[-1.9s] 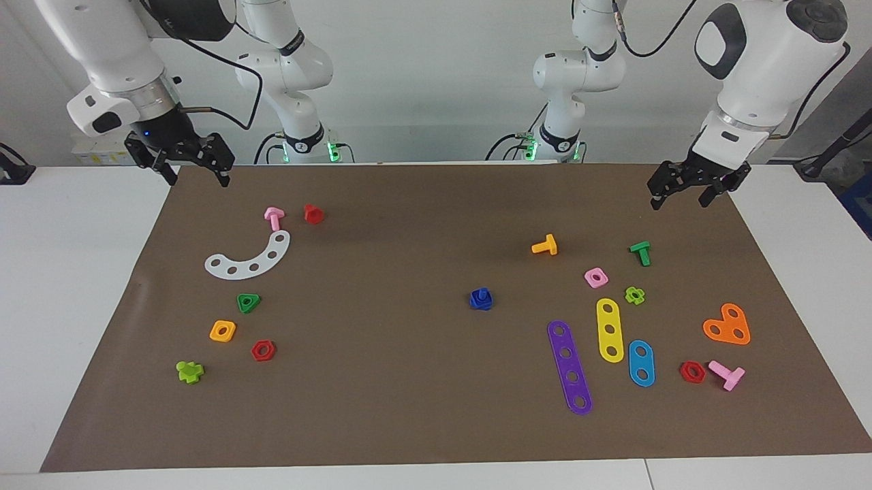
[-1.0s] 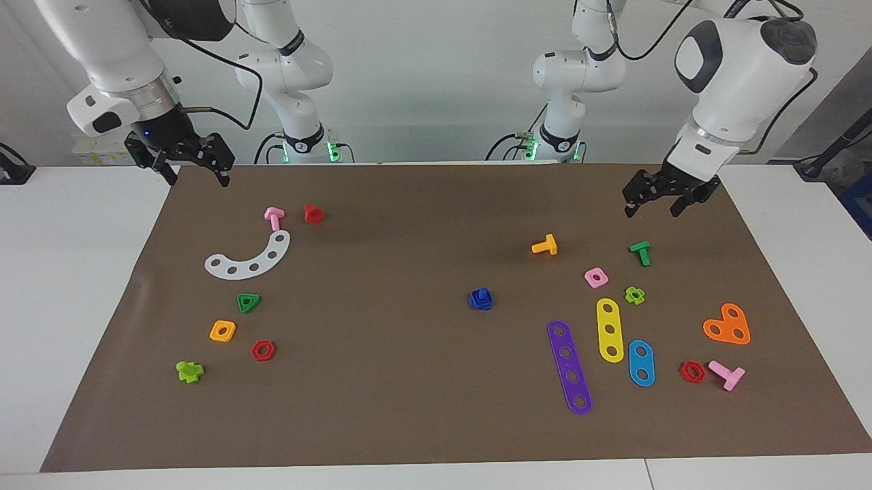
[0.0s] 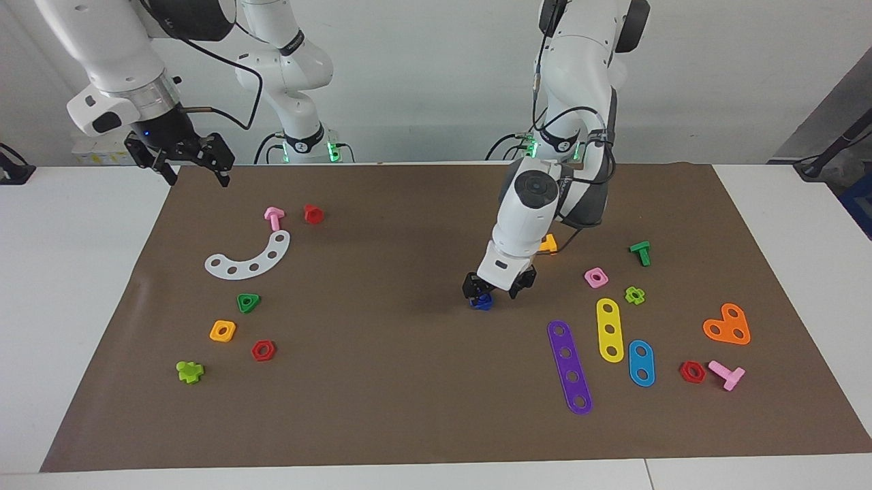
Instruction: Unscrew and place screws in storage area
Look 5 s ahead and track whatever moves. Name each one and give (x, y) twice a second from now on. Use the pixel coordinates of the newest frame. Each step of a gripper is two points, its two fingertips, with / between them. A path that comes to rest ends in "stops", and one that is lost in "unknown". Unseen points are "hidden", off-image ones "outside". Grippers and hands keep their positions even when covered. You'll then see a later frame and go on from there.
blue square nut: (481, 297) (481, 297) (481, 297) (482, 297) (482, 296) (511, 297) (548, 302) (553, 296) stops
robot's left gripper: (475, 303)/(510, 296) (468, 305)/(499, 300) (470, 304)/(495, 300) (474, 304)/(491, 301) (475, 303)/(492, 300) (506, 299)/(523, 294) (547, 308)/(564, 306) (546, 299)/(566, 297) (554, 300)/(590, 296) (618, 263)/(656, 259) (639, 219)/(680, 215)
robot's right gripper: (174, 181)/(223, 183) (174, 181)/(223, 183) (174, 181)/(223, 183) (174, 181)/(223, 183) (184, 182)/(233, 182) (194, 183)/(244, 183) (304, 229)/(349, 230) (426, 293)/(468, 293) (458, 306)/(496, 303) (469, 302)/(494, 299) (470, 302)/(489, 299)

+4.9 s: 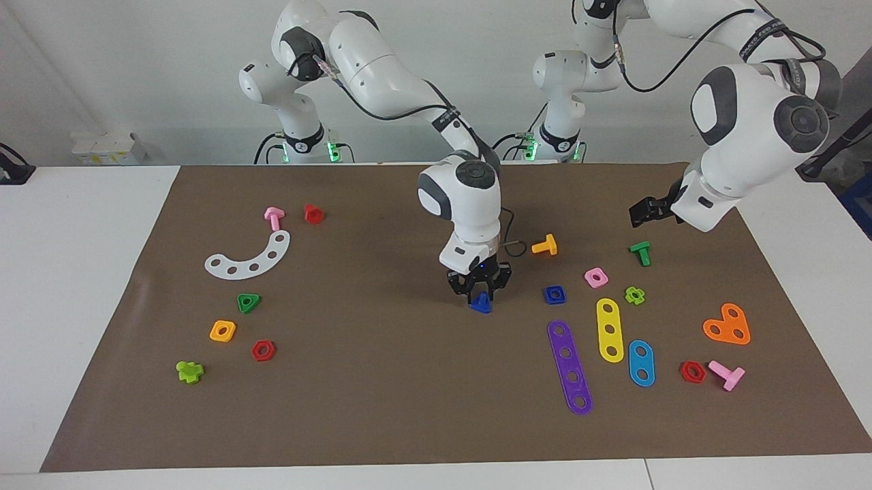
blue screw: (481, 302) (481, 302) (482, 302) (479, 306) (347, 295) (299, 297) (275, 302) stops
robot's left gripper: (637, 222)/(679, 218) (653, 212)/(696, 207) (677, 232)/(722, 227) (678, 235)/(724, 230) (676, 235)/(722, 230) (678, 233)/(724, 228) (676, 210)/(722, 205) (673, 203)/(717, 199) stops
robot's right gripper: (469, 302)/(490, 299) (473, 300)/(491, 298) (476, 300)/(489, 298) (475, 302)/(483, 301) (341, 290)/(350, 289) (264, 291)/(272, 290) (271, 298)/(278, 297) (262, 303)/(285, 300) (207, 257)/(251, 257) (171, 186)/(220, 189) (171, 186)/(221, 187)

